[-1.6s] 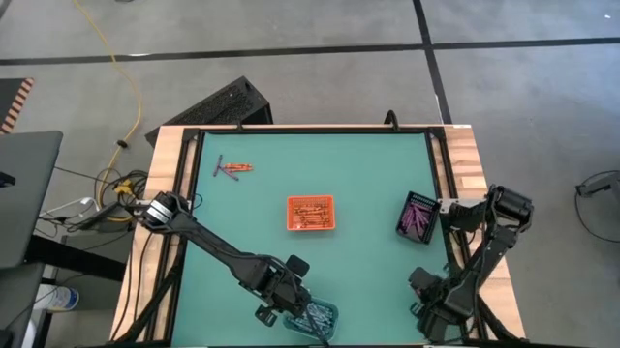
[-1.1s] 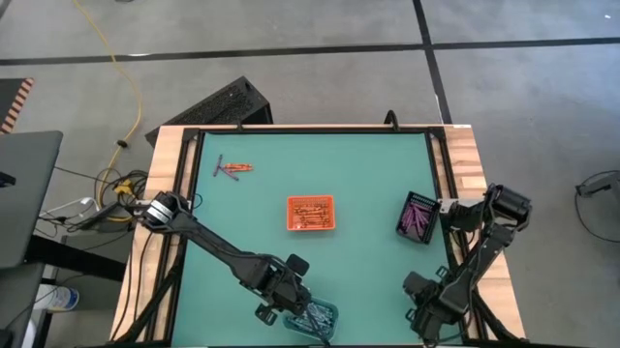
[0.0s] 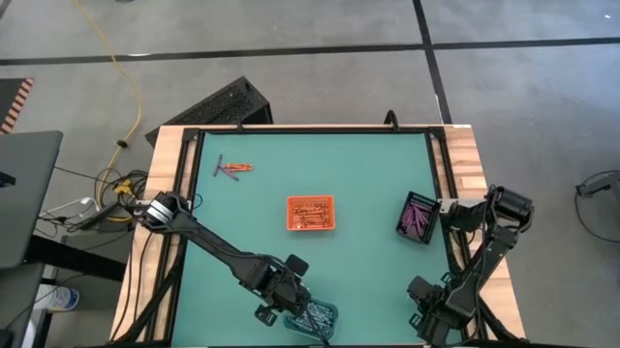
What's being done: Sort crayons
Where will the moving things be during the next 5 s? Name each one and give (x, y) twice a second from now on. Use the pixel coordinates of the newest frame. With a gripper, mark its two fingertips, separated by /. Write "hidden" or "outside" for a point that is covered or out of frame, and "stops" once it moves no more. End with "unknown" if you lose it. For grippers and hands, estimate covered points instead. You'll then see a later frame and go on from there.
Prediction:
robot's right gripper: (428, 306)/(433, 300) (425, 308)/(431, 298) (417, 308)/(422, 299) (430, 302)/(432, 297) (445, 316)/(445, 316) (432, 308)/(432, 308) (433, 304)/(433, 304) (426, 300)/(426, 300) (428, 303)/(428, 303) (397, 290)/(398, 283) (388, 282)/(386, 270)

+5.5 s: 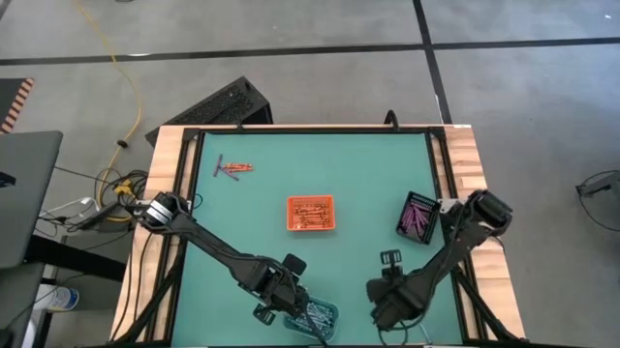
orange crayon: hidden hidden hidden hidden hidden hidden (359, 271) (356, 277) (342, 261) (325, 235) (317, 231)
robot's left gripper: (293, 289)/(287, 298) (292, 290)/(286, 299) (292, 290)/(287, 299) (292, 290)/(286, 299) (293, 287)/(288, 296) (294, 286)/(289, 295) (306, 274)/(302, 282) (325, 269)/(321, 279) (319, 234)/(315, 245) (301, 210)/(298, 220) (290, 208)/(287, 217)
robot's right gripper: (388, 280)/(387, 273) (394, 289)/(391, 283) (395, 285)/(391, 279) (390, 283)/(387, 278) (385, 282)/(385, 281) (374, 268)/(374, 268) (357, 267)/(357, 267) (352, 276)/(352, 276) (345, 268)/(345, 268) (326, 234)/(326, 234) (301, 211)/(301, 211)

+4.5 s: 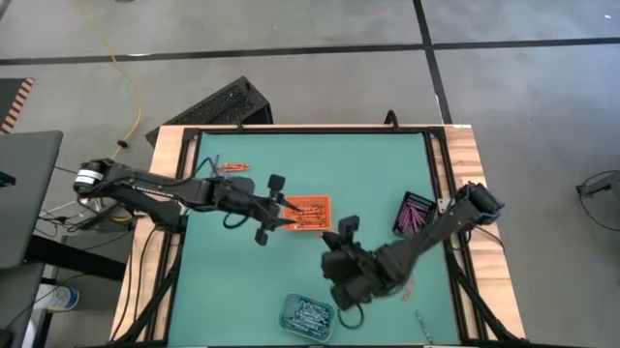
orange crayon: (325, 235) (317, 231) (308, 226) (300, 221) (296, 218) stops
robot's left gripper: (301, 210)/(298, 220) (290, 208)/(287, 217) (283, 216)/(280, 225) (284, 239)/(279, 248) (289, 263)/(284, 272) (308, 294)/(302, 304) (309, 300)/(303, 310) (308, 300)/(302, 309) stops
robot's right gripper: (326, 234)/(326, 234) (301, 211)/(301, 211) (305, 207)/(305, 207) (305, 213)/(304, 205) (343, 249)/(342, 237) (401, 283)/(398, 272) (413, 285)/(410, 277) (410, 291)/(407, 282) (406, 293)/(405, 290) (403, 293)/(403, 293) (384, 291)/(384, 291)

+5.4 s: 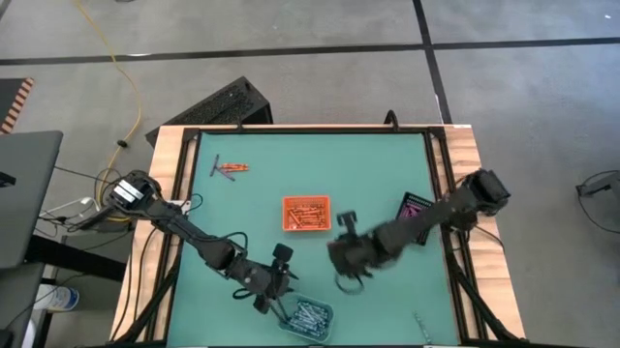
robot's left gripper: (299, 280)/(295, 290) (286, 277)/(282, 287) (284, 277)/(281, 286) (285, 278)/(281, 287) (290, 281)/(286, 291) (294, 279)/(291, 289) (293, 281)/(289, 291) (293, 281)/(289, 291) (293, 281)/(289, 291) (290, 282)/(286, 291) (267, 251)/(264, 261)
robot's right gripper: (340, 246)/(340, 246) (308, 213)/(308, 213) (305, 214)/(304, 208) (348, 247)/(349, 237) (396, 317)/(399, 307) (423, 333)/(428, 325) (420, 333)/(426, 325) (419, 335)/(423, 329) (413, 329)/(413, 329) (375, 319)/(375, 319) (318, 310)/(318, 310)

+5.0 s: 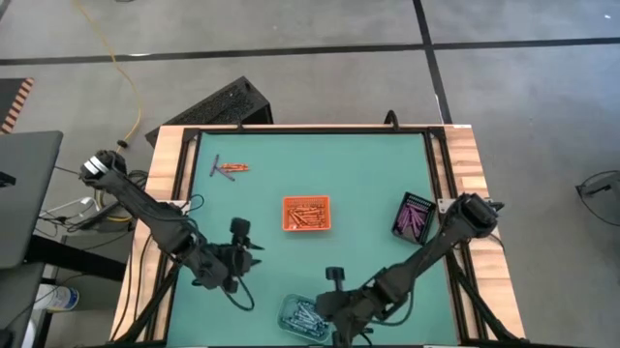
robot's left gripper: (267, 251)/(264, 261) (249, 227)/(249, 236) (247, 200)/(247, 209) (236, 178)/(236, 187) (218, 158)/(223, 165) (208, 163)/(214, 169) (210, 163)/(216, 168) (211, 164)/(217, 169) (211, 168)/(213, 169) stops
robot's right gripper: (318, 310)/(318, 310) (306, 310)/(306, 309) (304, 320)/(303, 312) (316, 309)/(314, 296) (344, 303)/(344, 292) (349, 305)/(350, 295) stops

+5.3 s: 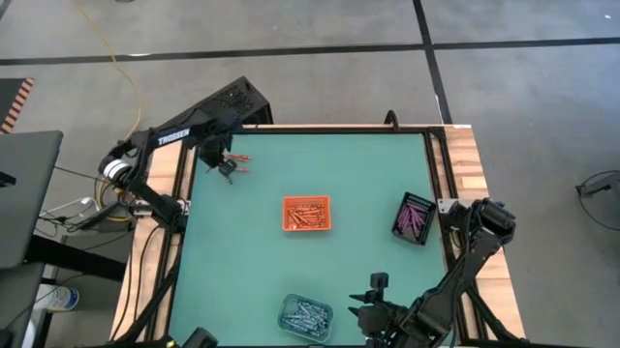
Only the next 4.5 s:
purple crayon: (213, 164) hidden (256, 182) (270, 199) (290, 210) (294, 211) (300, 211) (323, 219) (350, 227) (369, 218)
robot's left gripper: (212, 166)/(212, 166) (226, 171)/(226, 171) (247, 186)/(247, 186) (262, 201)/(262, 201) (281, 212)/(281, 212) (280, 212)/(280, 212) (287, 207)/(287, 207) (312, 212)/(312, 212) (342, 225)/(342, 225) (367, 218)/(367, 218)
robot's right gripper: (349, 305)/(349, 295) (346, 301)/(347, 291) (343, 296)/(345, 286) (339, 267)/(342, 259) (314, 251)/(316, 242) (296, 232)/(298, 223) (321, 209)/(324, 199) (349, 215)/(350, 204) (365, 224)/(367, 214) (389, 231)/(392, 222)

